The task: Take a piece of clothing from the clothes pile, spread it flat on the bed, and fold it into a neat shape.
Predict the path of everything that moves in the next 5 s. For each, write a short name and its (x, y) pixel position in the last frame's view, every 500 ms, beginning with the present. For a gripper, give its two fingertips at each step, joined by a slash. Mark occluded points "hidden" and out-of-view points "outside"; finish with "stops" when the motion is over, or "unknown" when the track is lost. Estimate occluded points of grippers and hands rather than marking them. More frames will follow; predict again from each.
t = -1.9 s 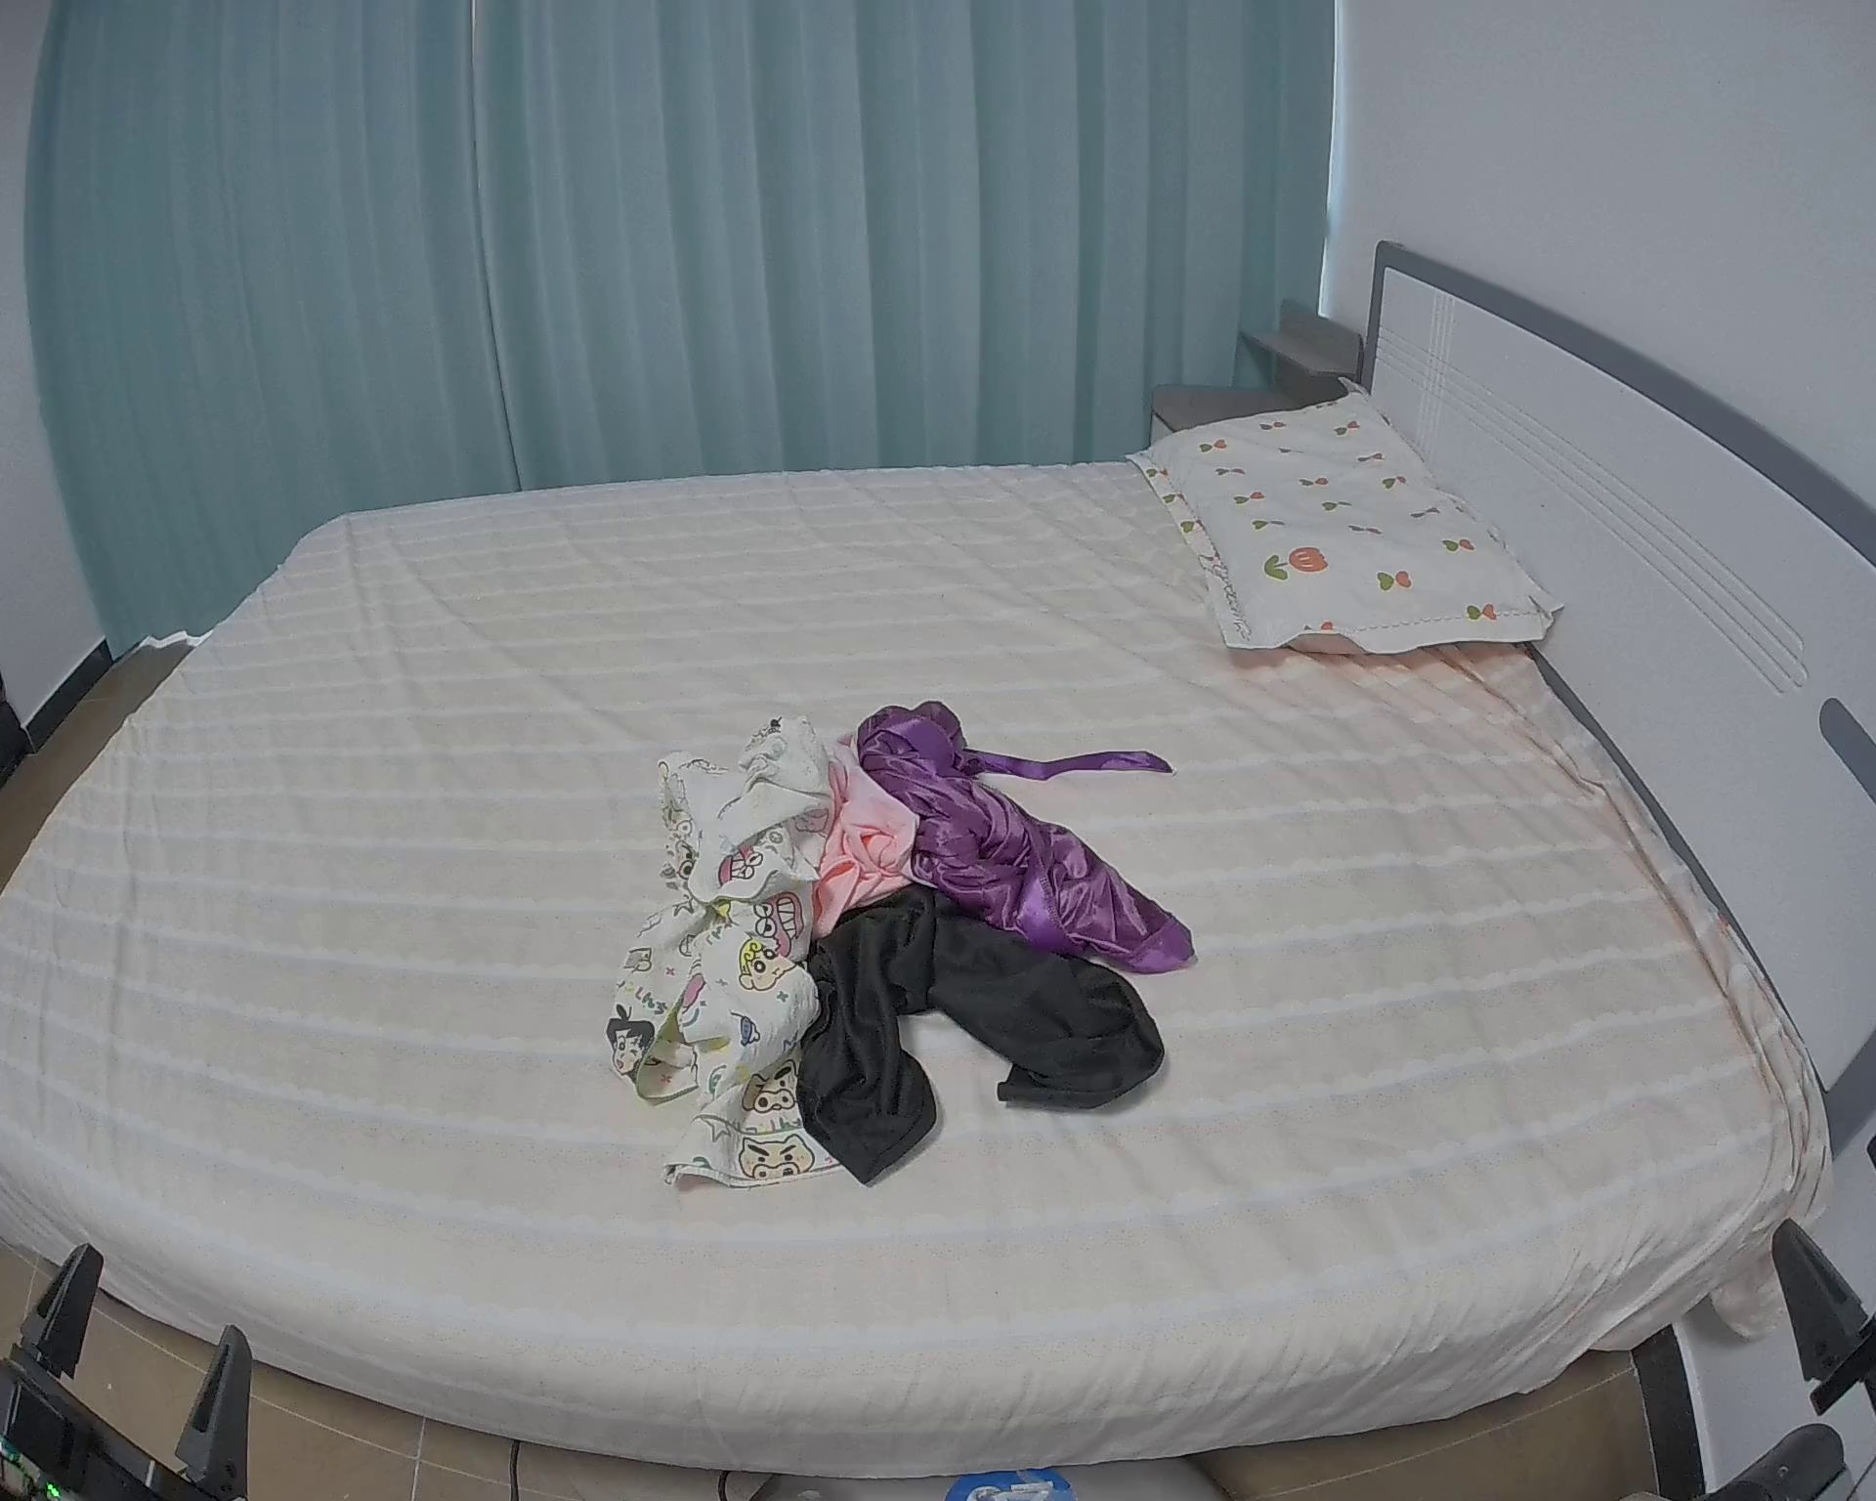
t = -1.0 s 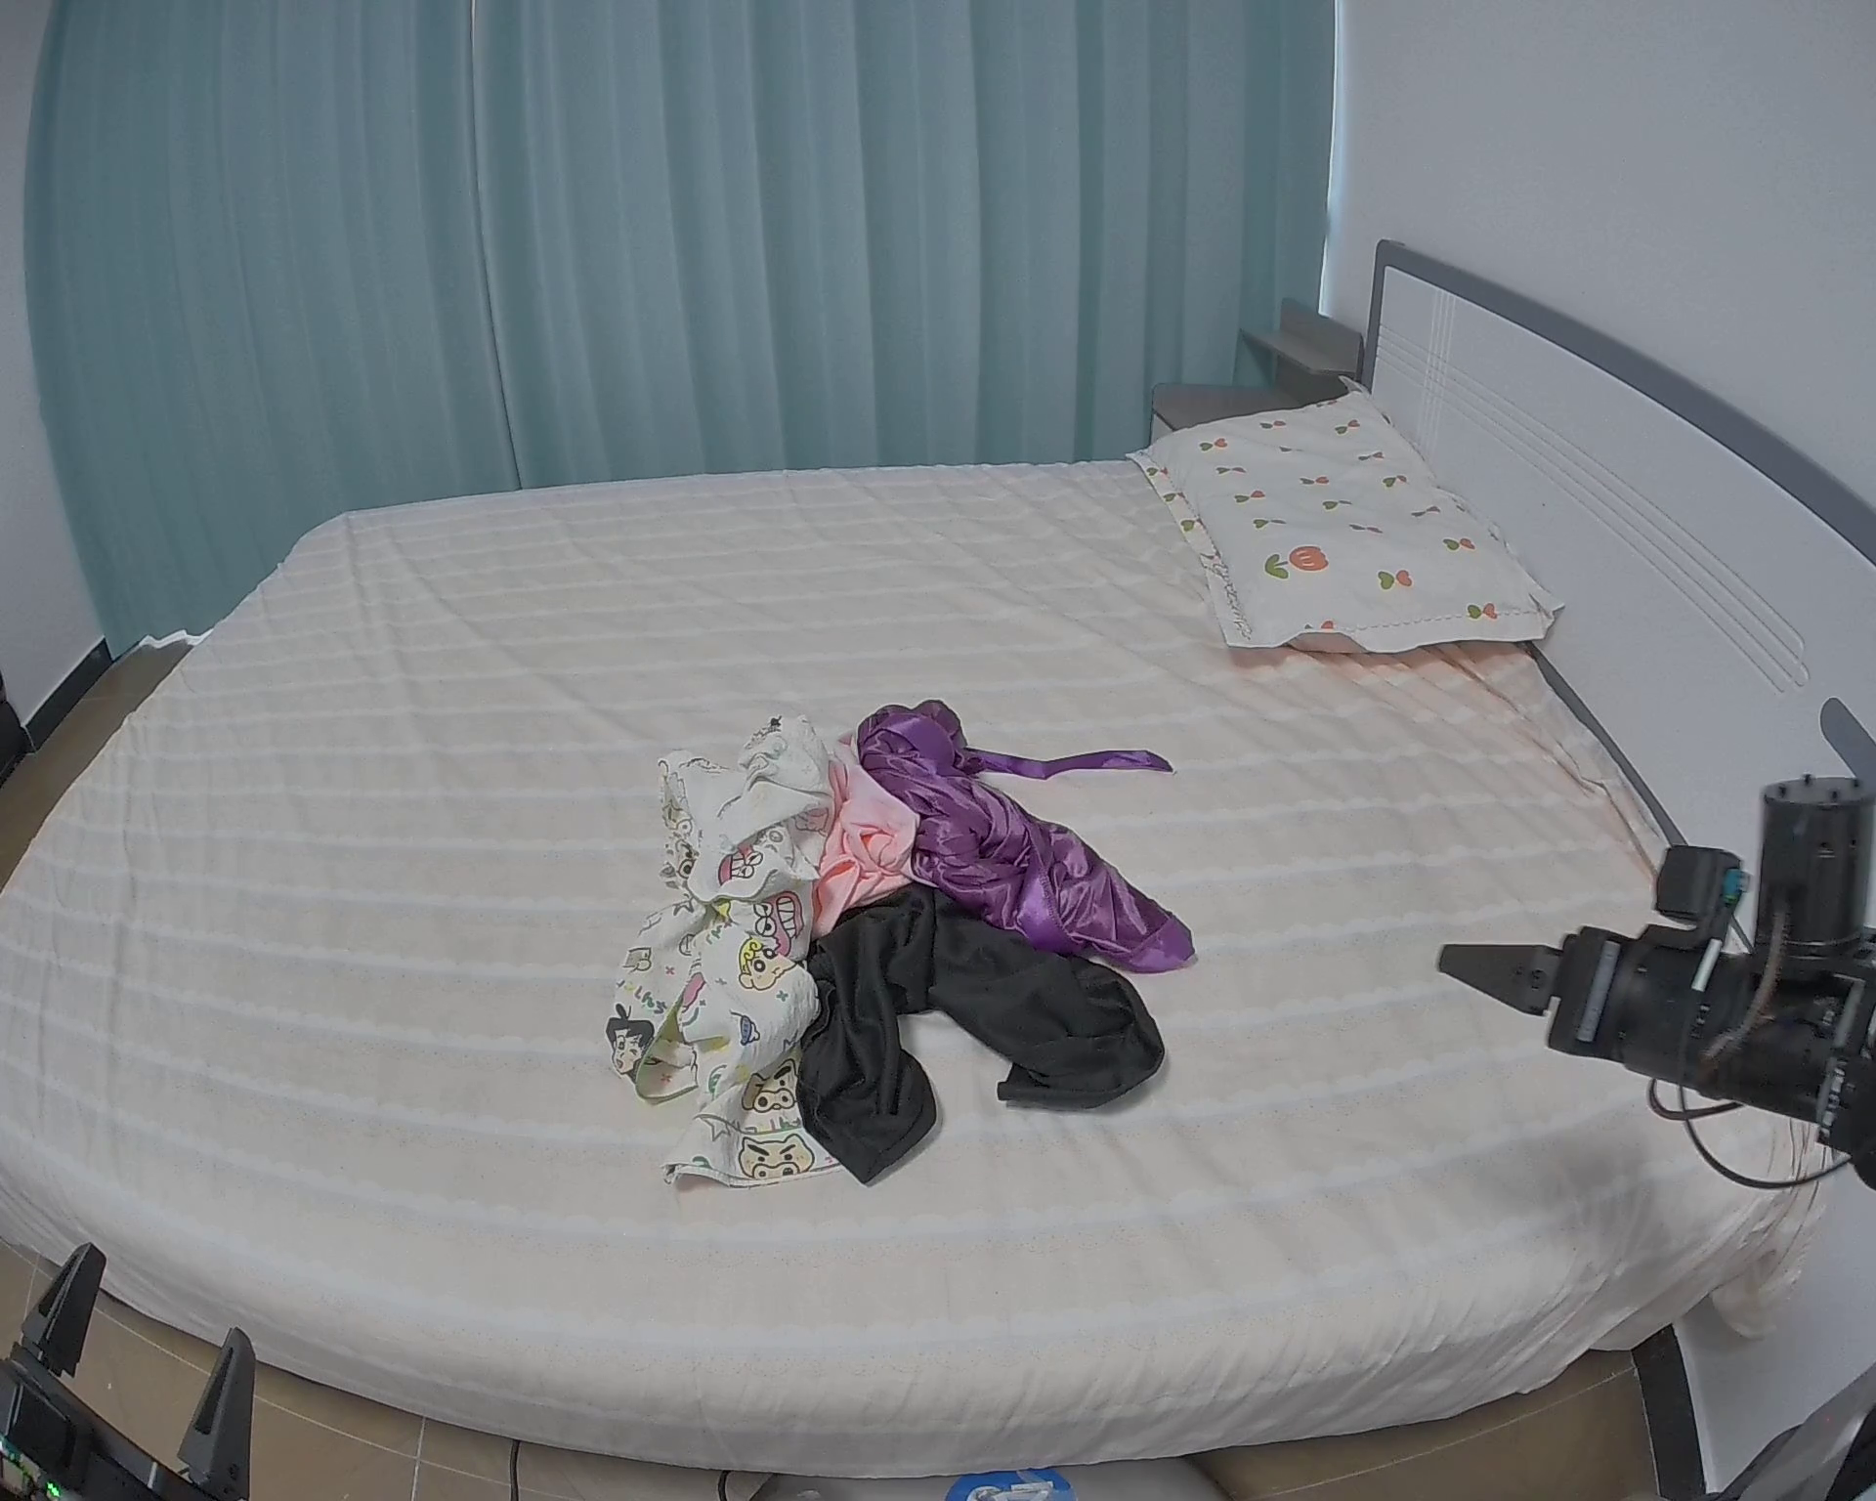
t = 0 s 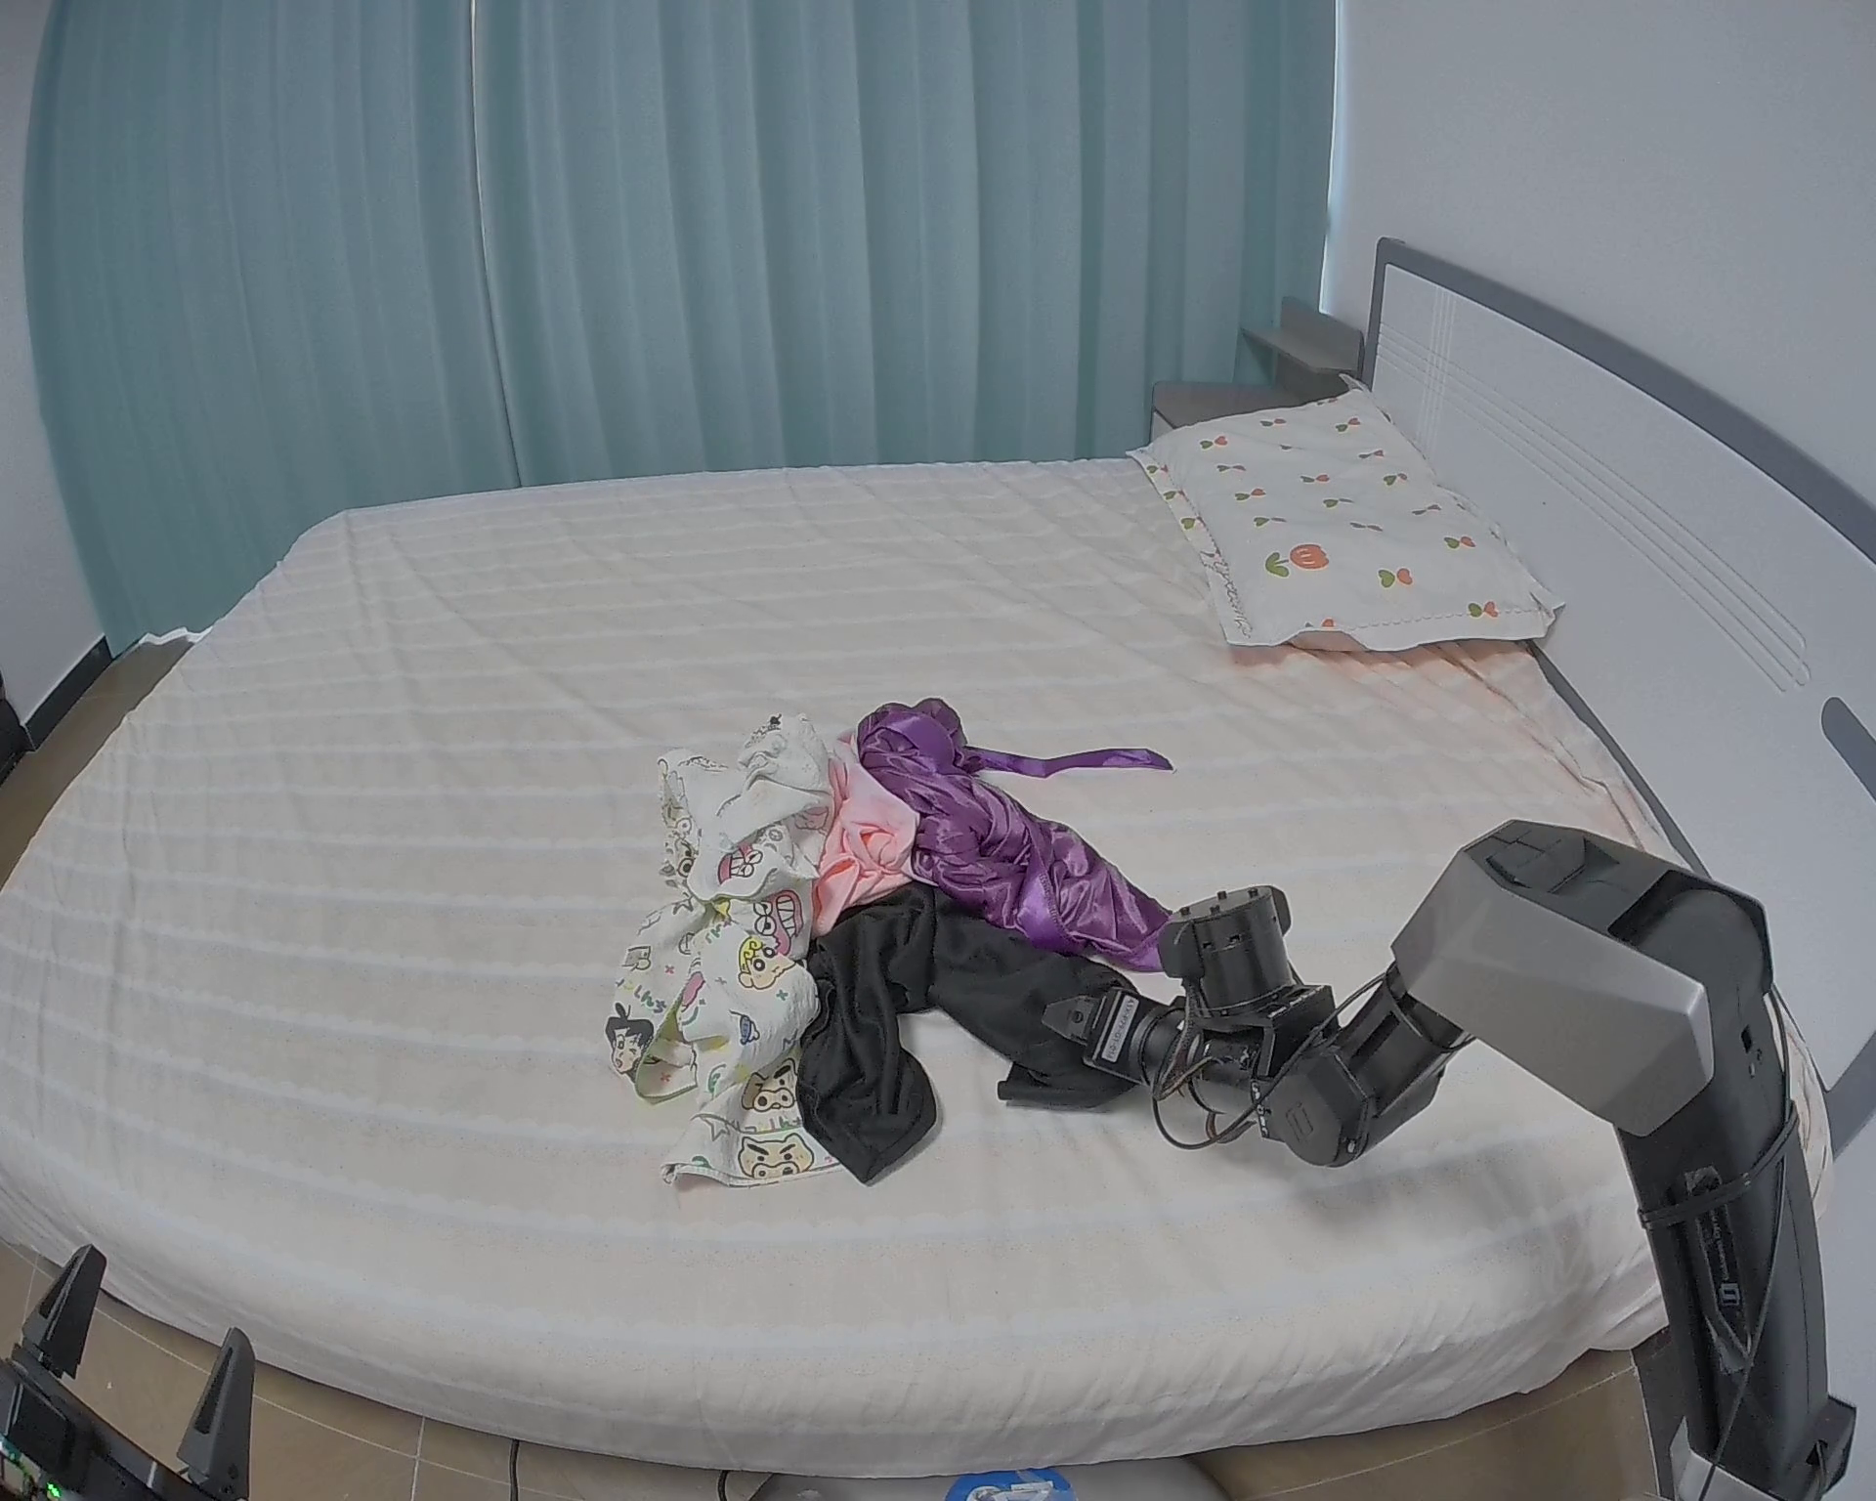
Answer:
black T-shirt: (967, 1006) (989, 1011) (1010, 1017) (1032, 1023) (1045, 1029) (1057, 1035) (1063, 1039) (1064, 1040) (1064, 1036) (1064, 1033) (1076, 979)
robot's left gripper: (98, 1252)/(237, 1333) (98, 1252)/(236, 1333) (70, 1218)/(204, 1302) (213, 1159)/(347, 1248) (476, 1136)/(621, 1148) (766, 1137)/(912, 1112) (826, 1148)/(961, 1119) (799, 1150)/(935, 1119) (801, 1132)/(929, 1100) (852, 1109)/(860, 1106) (815, 996)/(824, 991)
robot's right gripper: (1051, 1009)/(1157, 1051) (1086, 1047)/(1093, 1050) (1172, 1049)/(1178, 1053) (1241, 1038)/(1246, 1042) (1273, 1042)/(1277, 1047) (1312, 1053)/(1316, 1058) (1327, 1068)/(1331, 1073) (1327, 1068)/(1331, 1074) (1325, 1068)/(1329, 1073) (1310, 1053)/(1313, 1058) (1315, 841)/(1319, 847)

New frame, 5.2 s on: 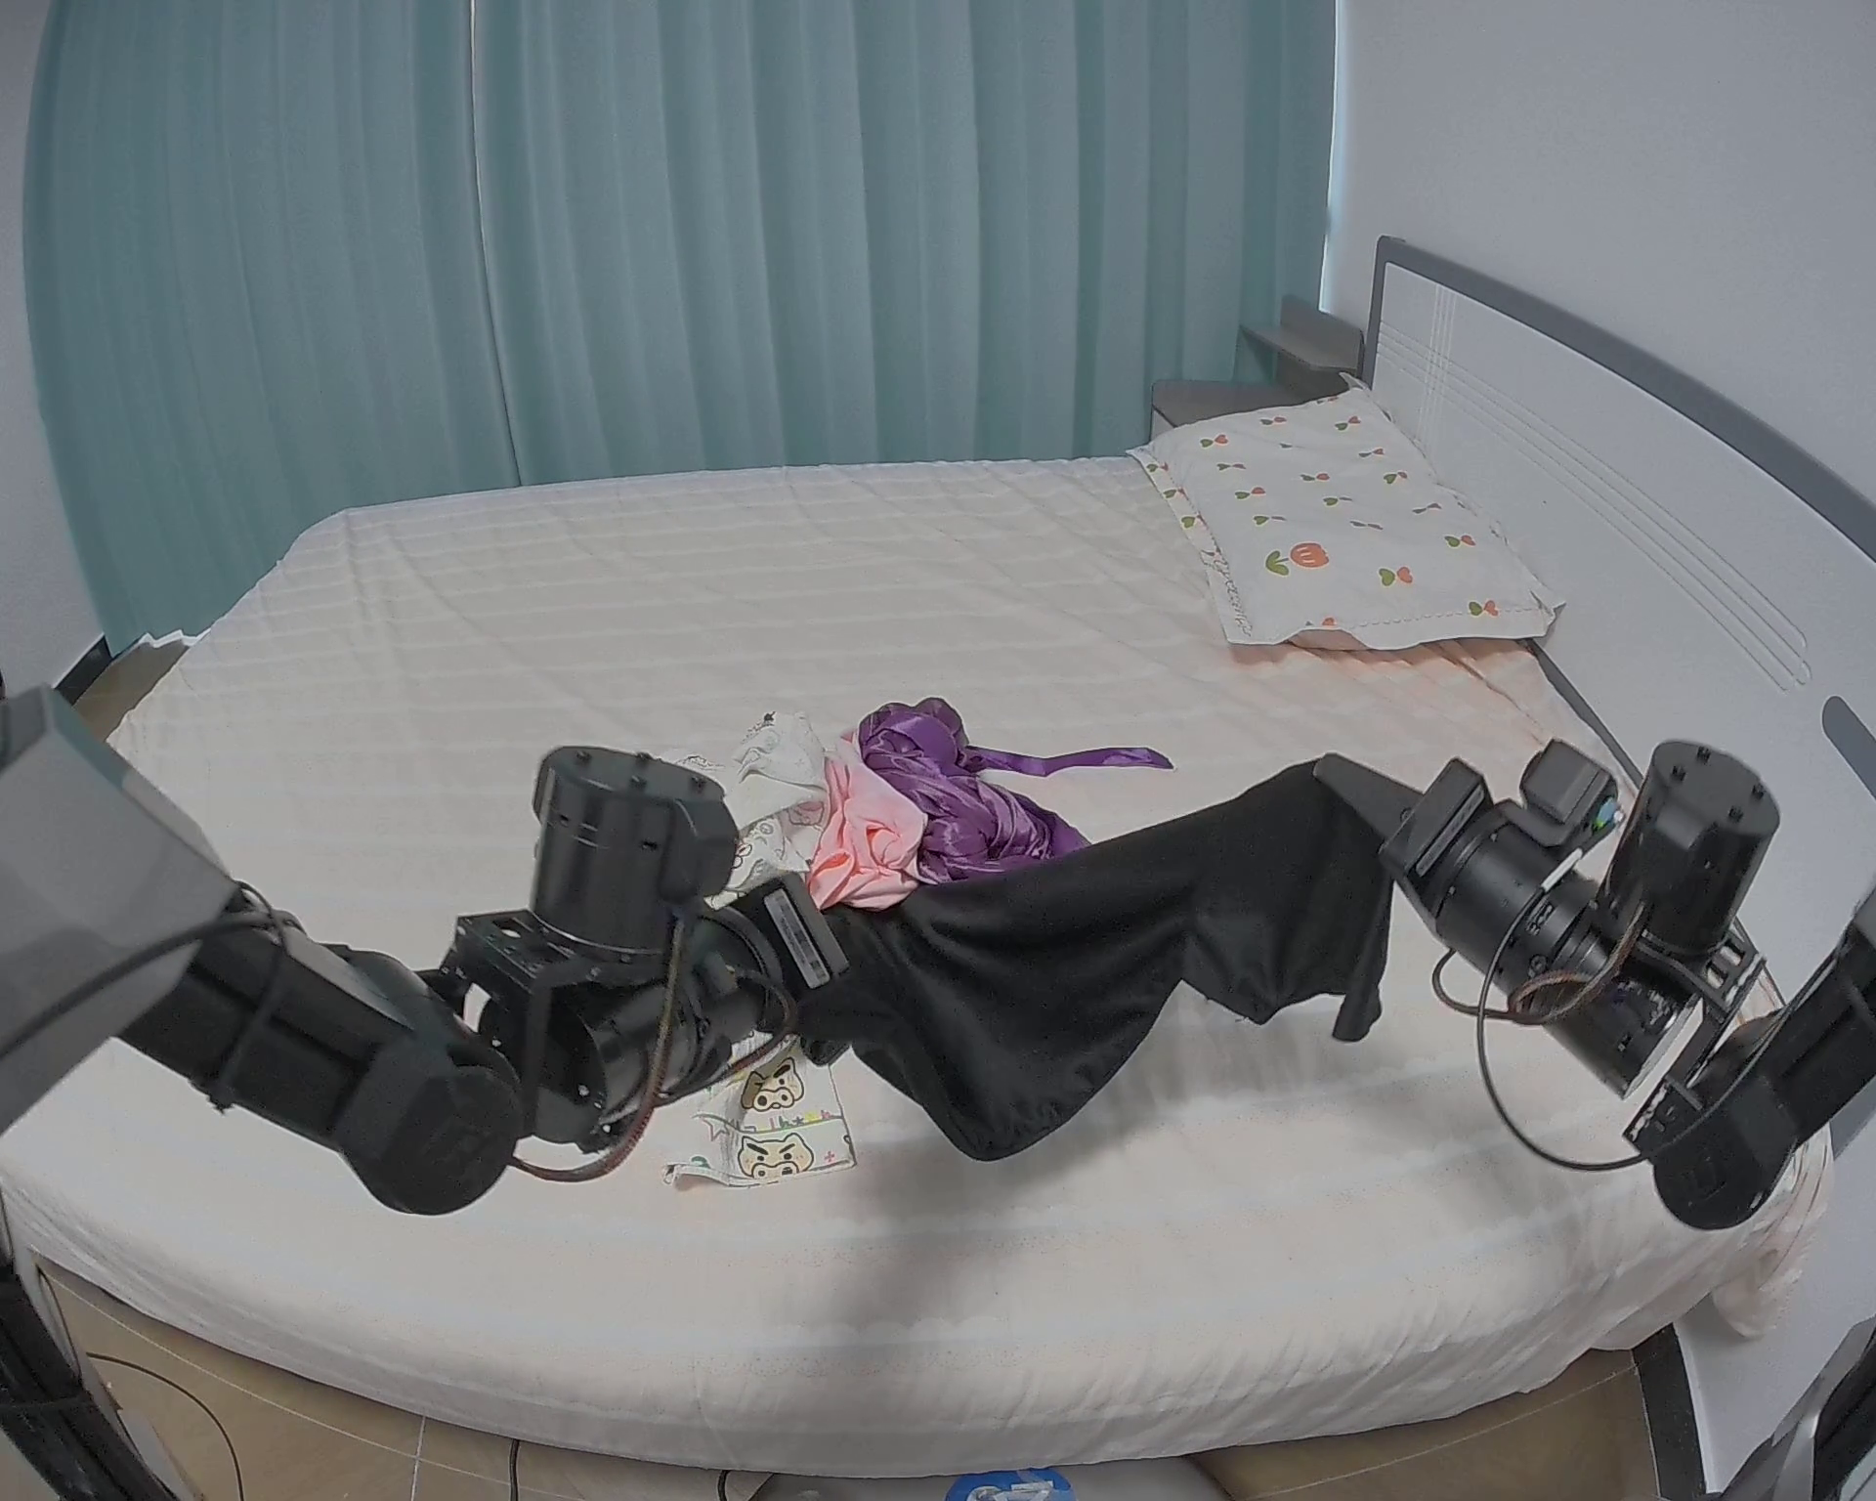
black T-shirt: (1085, 944) (1055, 950) (1055, 979) (1053, 976) (1052, 976) (1038, 983) (1039, 977) (1035, 980) (1032, 994) (993, 1025) (963, 1031)
robot's left gripper: (782, 896)/(791, 890) (707, 868)/(716, 863) (718, 915)/(727, 909) (713, 919)/(723, 913) (705, 903)/(714, 897) (714, 893)/(723, 887) (669, 887)/(677, 881) (619, 894)/(627, 888) (562, 901)/(569, 895) (436, 884)/(442, 876) (397, 868)/(402, 859)
robot's right gripper: (1343, 716)/(1346, 722) (1316, 703)/(1320, 709) (1314, 739)/(1318, 745) (1326, 725)/(1330, 731) (1327, 720)/(1331, 725) (1289, 719)/(1293, 725) (1293, 709)/(1296, 715) (1299, 674)/(1302, 679) (1291, 659)/(1294, 665) (1279, 652)/(1282, 658) (1271, 627)/(1274, 633)

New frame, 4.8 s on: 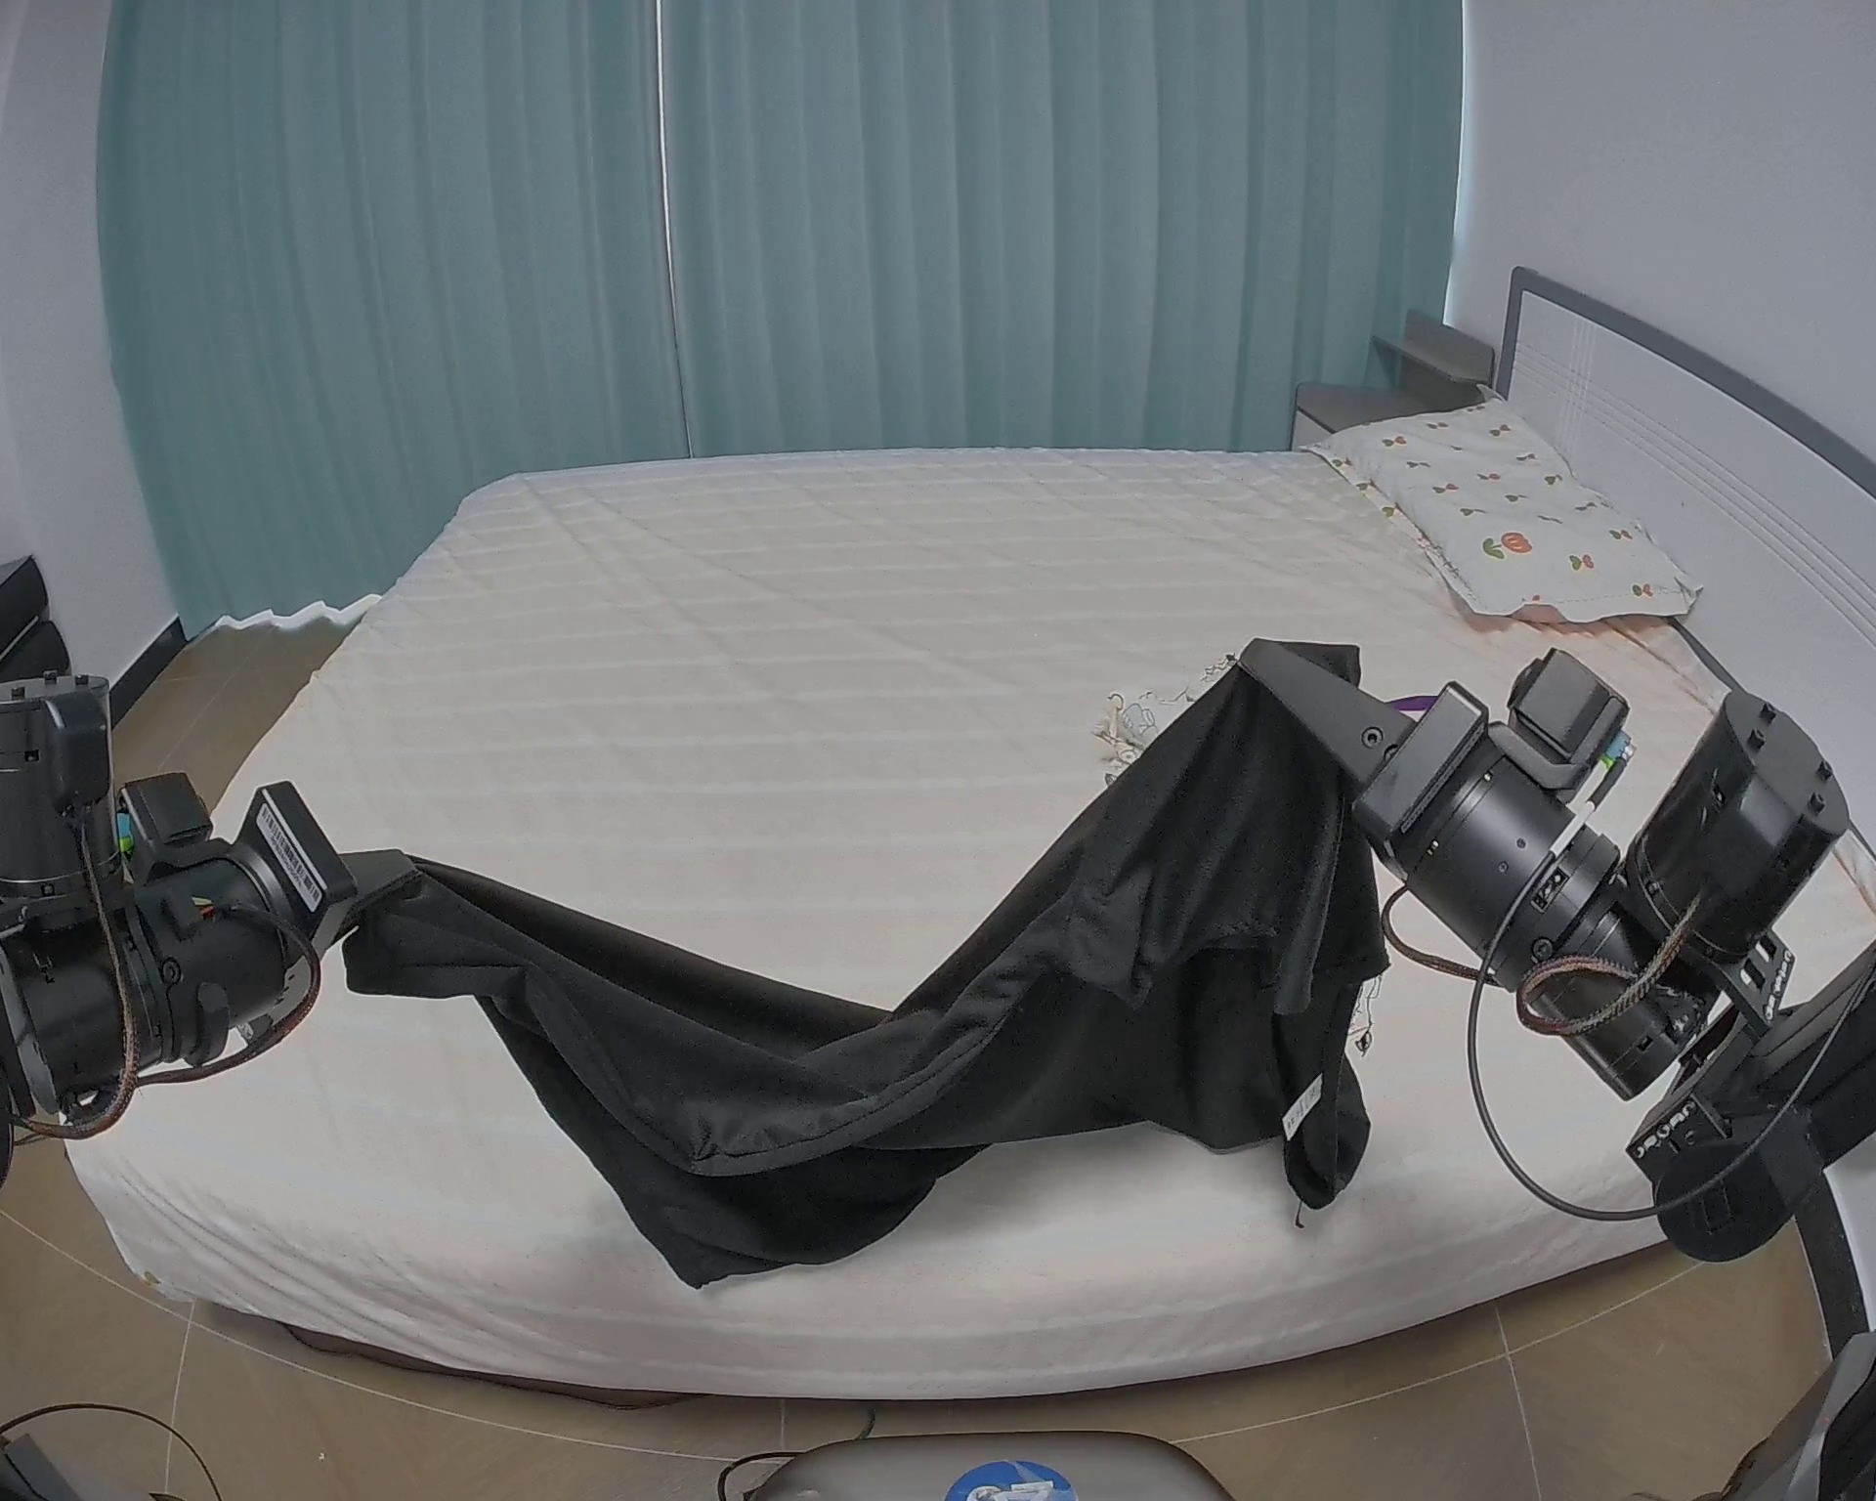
black T-shirt: (961, 1032) (964, 1029) (969, 1048) (979, 1062) (1062, 1044) (1134, 993) (1093, 1011) (1062, 1054) (1045, 1094) (1047, 1133) (1049, 1165)
robot's left gripper: (402, 872)/(407, 864) (396, 867)/(401, 859) (402, 894)/(407, 885) (436, 938)/(441, 931) (396, 882)/(402, 873) (387, 775)/(392, 764) (512, 811)/(517, 802) (568, 814)/(573, 806) (622, 768)/(627, 761) (654, 808)/(673, 782) (614, 894)/(688, 795)
robot's right gripper: (1263, 640)/(1267, 646) (1278, 624)/(1281, 630) (1305, 664)/(1308, 669) (1357, 790)/(1359, 794) (1581, 653)/(1577, 659) (1610, 323)/(1608, 333) (1407, 413)/(1409, 420) (1339, 494)/(1342, 500) (1295, 576)/(1299, 581) (1259, 605)/(1285, 633) (1254, 702)/(1326, 774)

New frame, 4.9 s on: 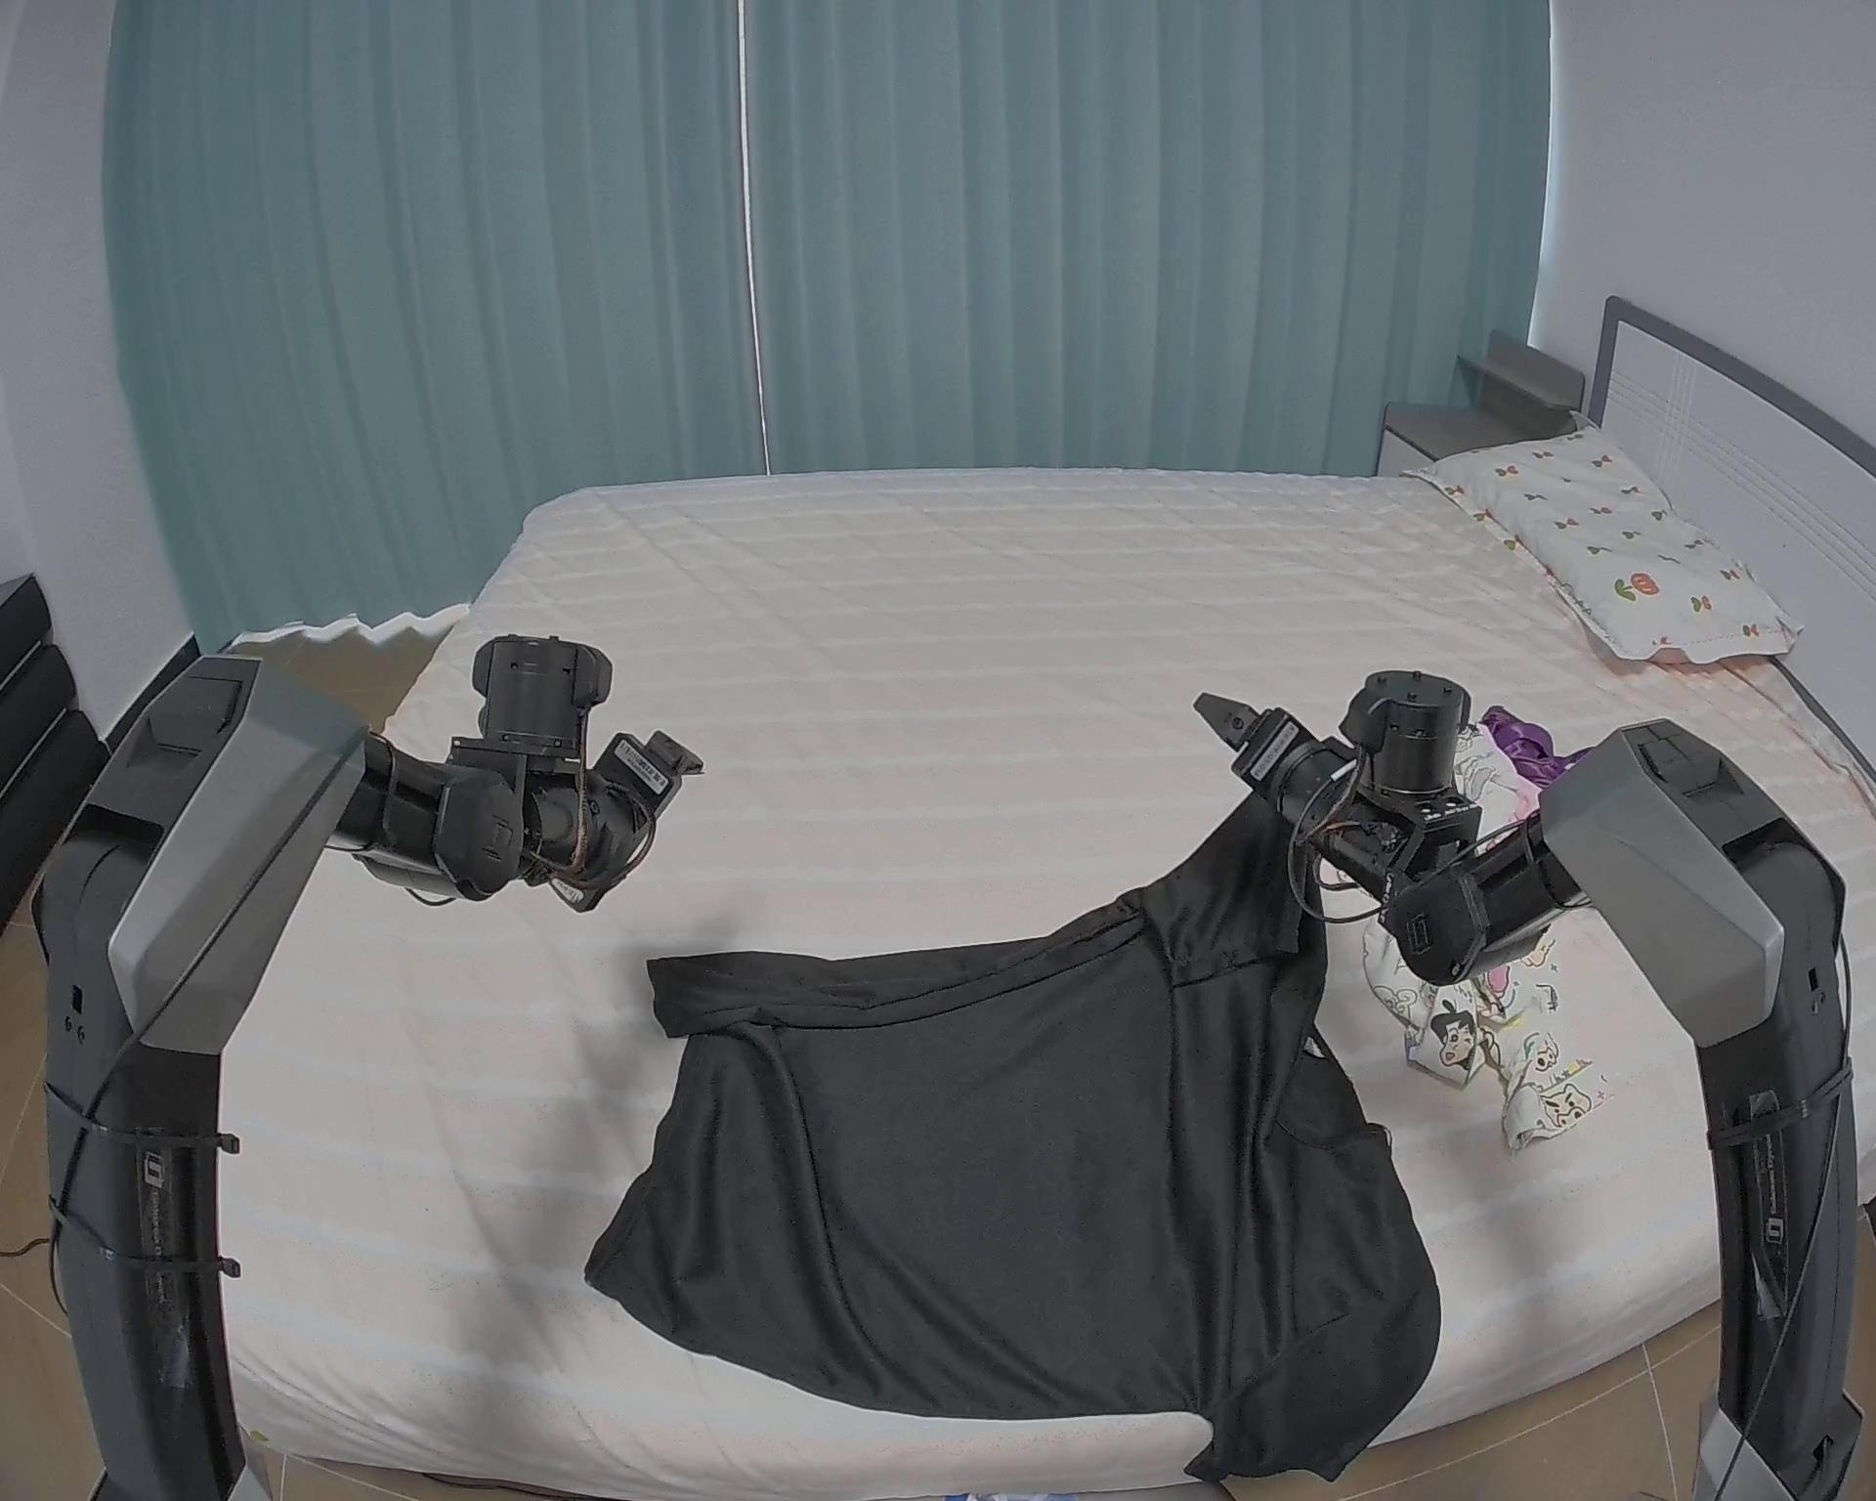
black T-shirt: (1049, 1164) (1048, 1167) (1046, 1170) (1046, 1170) (1045, 1157) (1042, 1125) (1041, 1105) stops
robot's left gripper: (618, 883)/(692, 783) (601, 930)/(677, 830) (601, 983)/(680, 879) (602, 1049)/(680, 942) (579, 1123)/(663, 1020) (548, 1182)/(646, 1100) (585, 1201)/(694, 1133) (626, 1224)/(633, 1221) (590, 1249)/(597, 1246) (587, 1213)/(693, 1144) (633, 1207)/(642, 1202)
robot's right gripper: (1236, 701)/(1311, 772) (1250, 757)/(1321, 826) (1250, 727)/(1315, 806) (1273, 925)/(1363, 965) (1301, 1012)/(1388, 1065) (1333, 1049)/(1402, 1124) (1360, 1038)/(1420, 1116) (1358, 1089)/(1423, 1162) (1361, 1129)/(1442, 1176) (1354, 1136)/(1436, 1181) (1347, 1137)/(1429, 1182)

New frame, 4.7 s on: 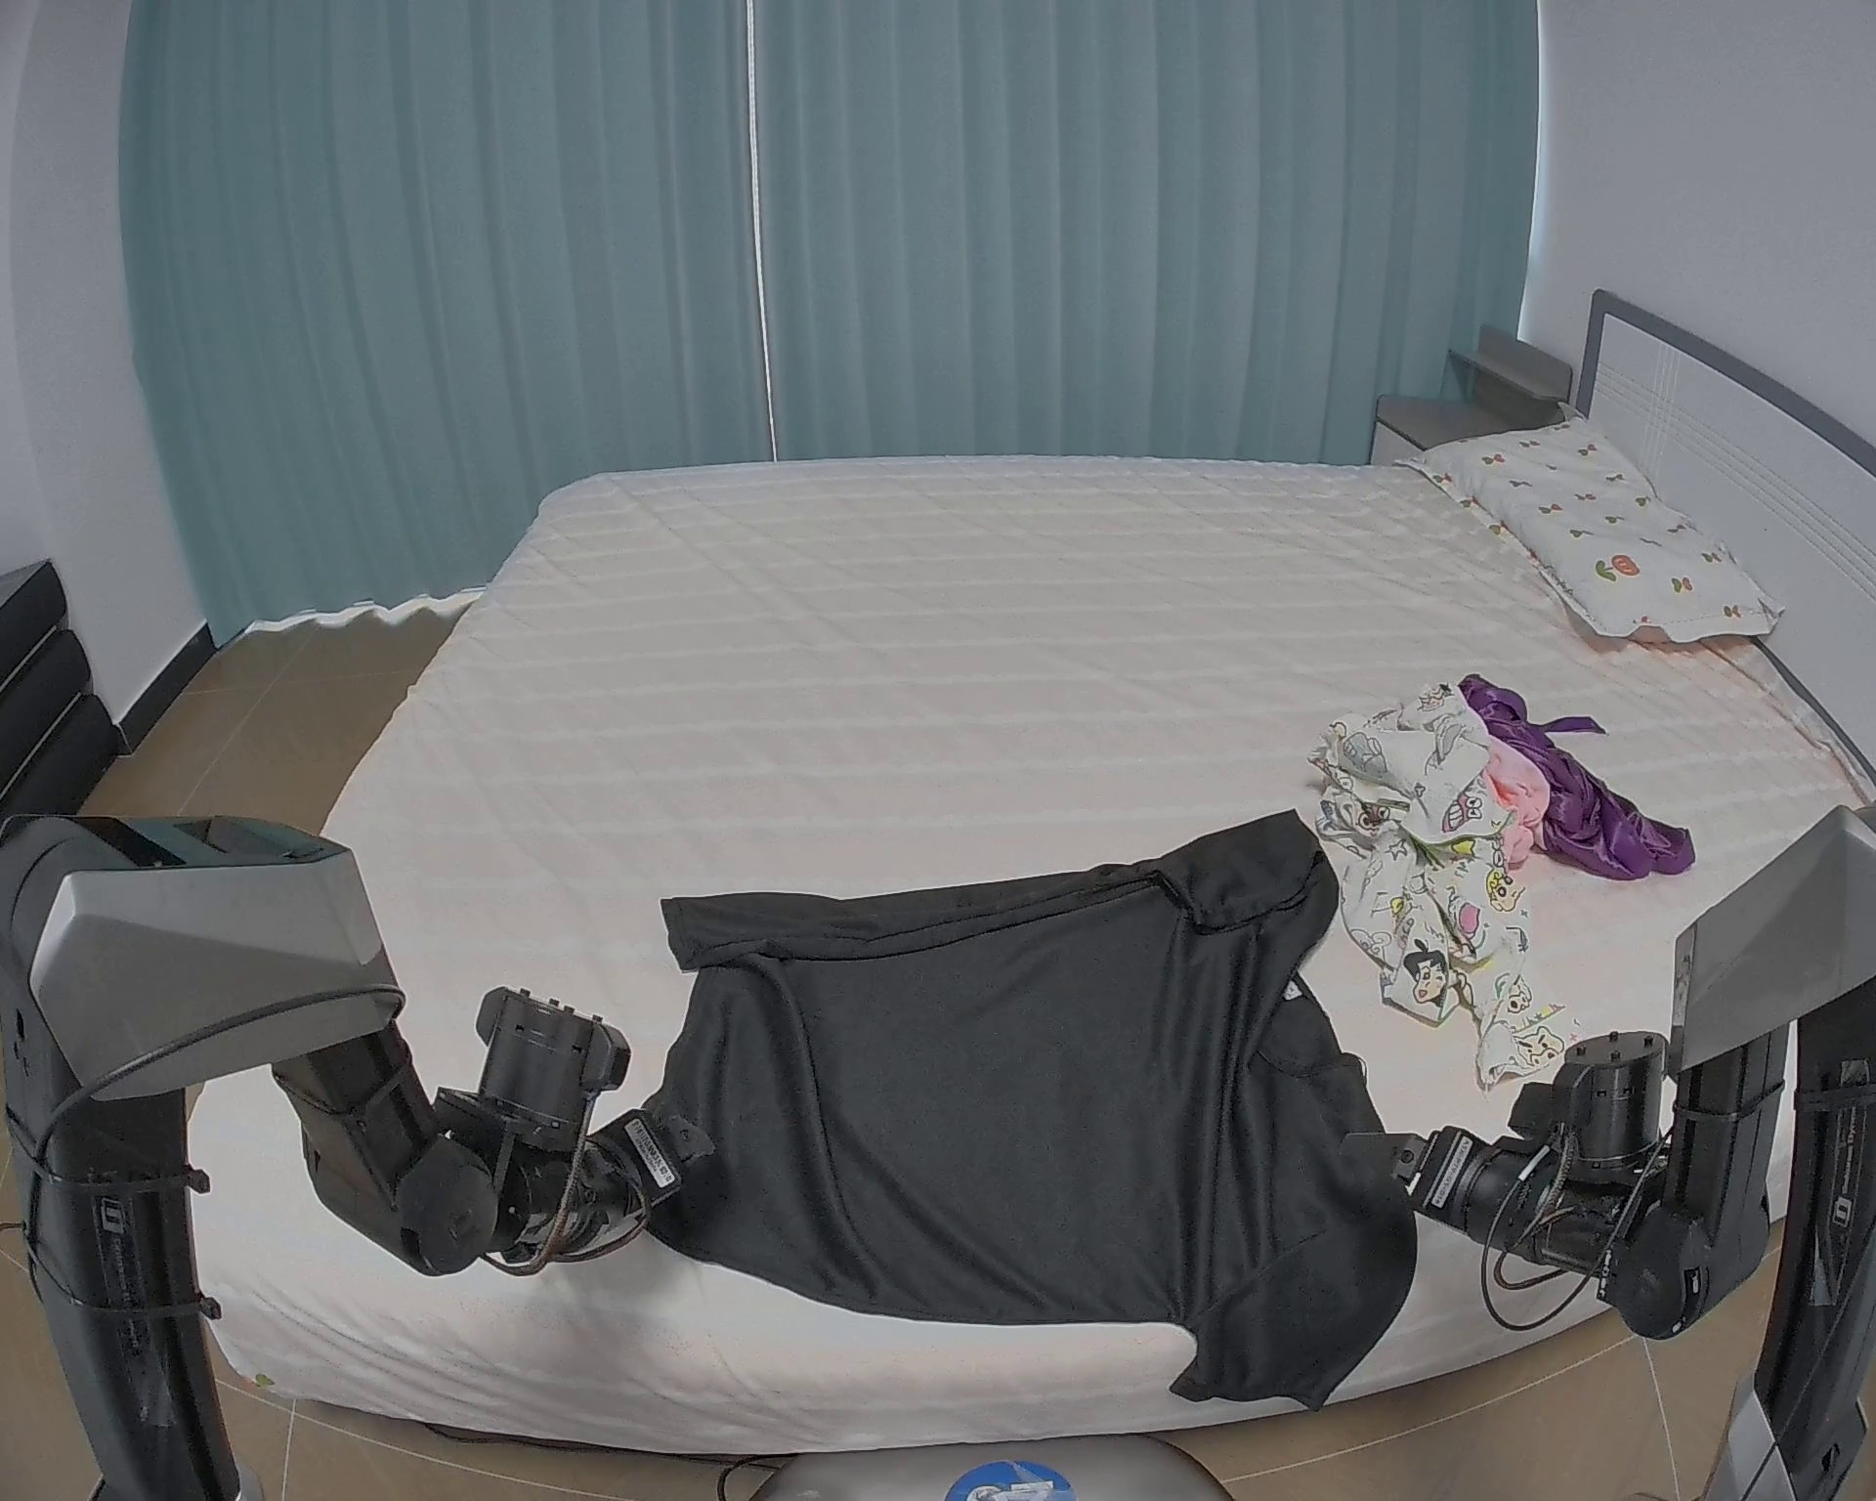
robot's left gripper: (595, 1208)/(700, 1146) (588, 1241)/(594, 1238) (520, 1299)/(528, 1297) (527, 1300)/(535, 1298) (529, 1355)/(537, 1355) (495, 1353)/(593, 1343) (488, 1231)/(610, 1185) (542, 1031)/(646, 953) (596, 1046)/(691, 965) (630, 1044)/(723, 964) (658, 1006)/(666, 1000)
robot's right gripper: (1350, 1135)/(1432, 1180) (1347, 1132)/(1429, 1176) (1332, 1133)/(1416, 1173) (1359, 1164)/(1367, 1166) (1433, 1136)/(1438, 1137) (1399, 1116)/(1461, 1134) (1422, 1027)/(1474, 1114) (1410, 1029)/(1448, 1128) (1399, 1068)/(1435, 1170) stops

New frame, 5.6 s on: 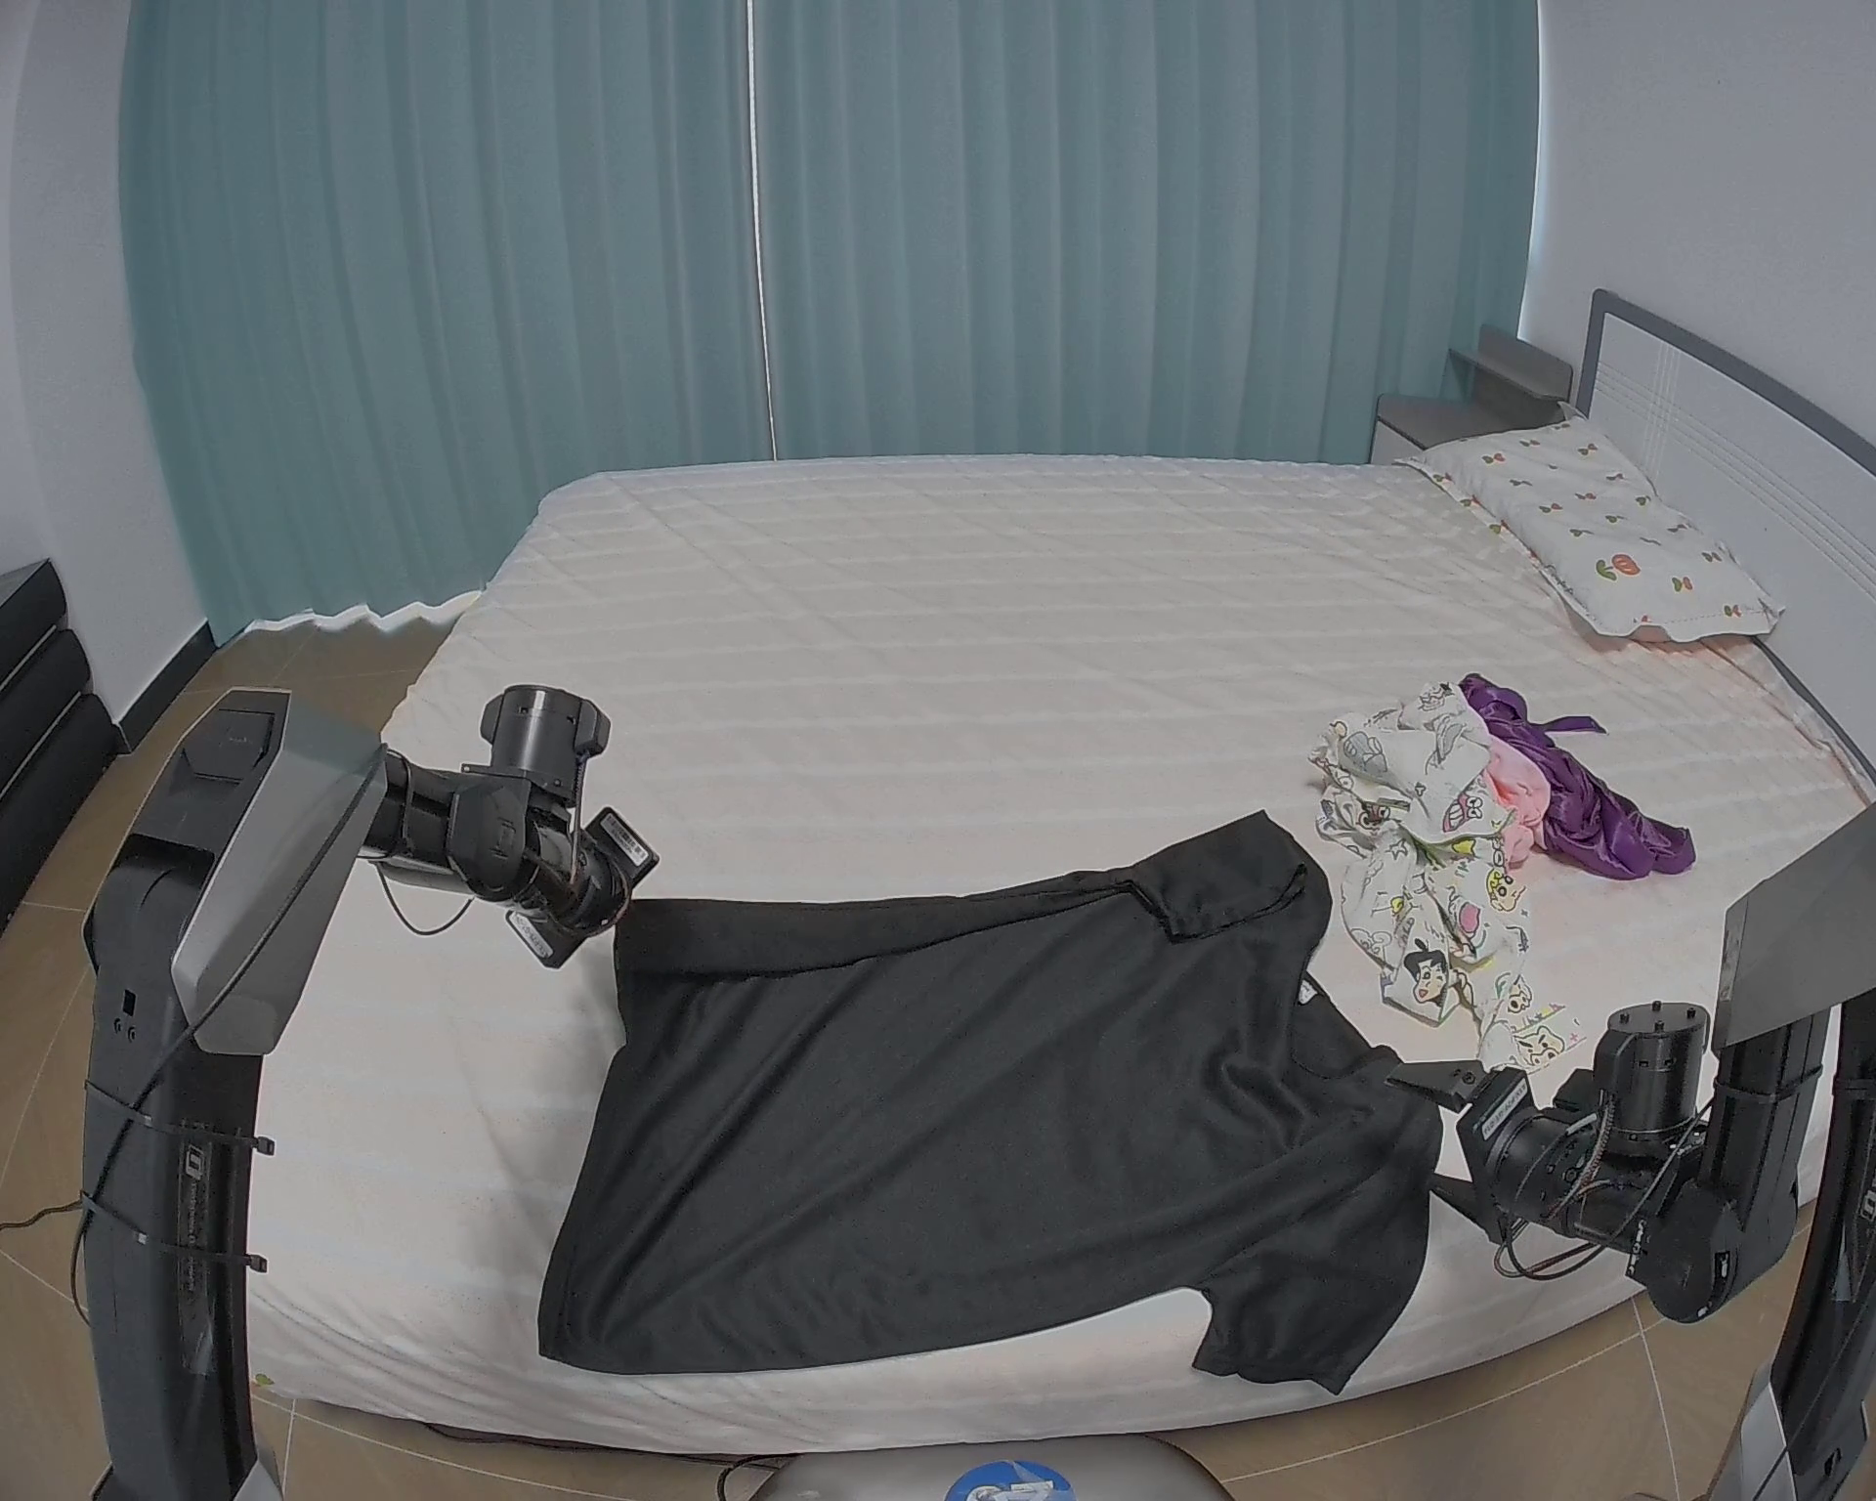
robot's left gripper: (617, 893)/(622, 889) (580, 872)/(583, 868) (535, 842)/(538, 836) (494, 874)/(541, 785) (497, 920)/(547, 812) (485, 1031)/(534, 909) (498, 1109)/(536, 975) (530, 1161)/(569, 1026) stops
robot's right gripper: (1398, 1069)/(1434, 1172) (1398, 1070)/(1434, 1172) (1400, 1072)/(1436, 1174) (1399, 1071)/(1435, 1173) (1390, 1023)/(1425, 1126) (1303, 920)/(1364, 1021) (1216, 728)/(1297, 829) (1185, 763)/(1272, 842) (1248, 831)/(1328, 903) (1282, 903)/(1305, 923) (1332, 970)/(1336, 973)

